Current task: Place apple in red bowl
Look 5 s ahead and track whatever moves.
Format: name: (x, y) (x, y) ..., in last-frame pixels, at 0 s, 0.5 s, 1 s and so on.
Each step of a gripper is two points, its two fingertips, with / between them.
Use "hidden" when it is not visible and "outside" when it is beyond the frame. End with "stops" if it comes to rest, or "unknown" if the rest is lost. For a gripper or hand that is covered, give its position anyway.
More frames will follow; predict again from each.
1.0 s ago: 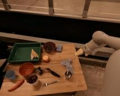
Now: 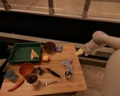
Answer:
robot's right gripper: (76, 55)/(86, 54) (76, 55)/(86, 54) (76, 55)/(86, 54) (72, 53)/(81, 51) (60, 52)/(68, 48) (53, 53)/(62, 48) (51, 54)/(59, 48) (43, 54)/(51, 49) (42, 55)/(50, 50) (42, 57)/(50, 51) (43, 58)/(51, 53)

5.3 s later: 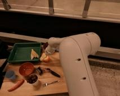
red-yellow apple: (46, 59) (45, 59) (44, 60) (47, 58) (46, 55) (36, 55) (29, 56) (27, 59) (25, 65) (23, 70) (25, 67)
robot's right gripper: (42, 59)/(50, 54) (40, 60)/(48, 55) (41, 61)/(47, 58) (46, 58)/(47, 57) (47, 55)/(48, 55) (37, 53)/(37, 52) (28, 56)/(28, 55) (27, 57)/(28, 56) (22, 68)/(23, 67) (20, 73)/(24, 68) (22, 70)/(27, 63)

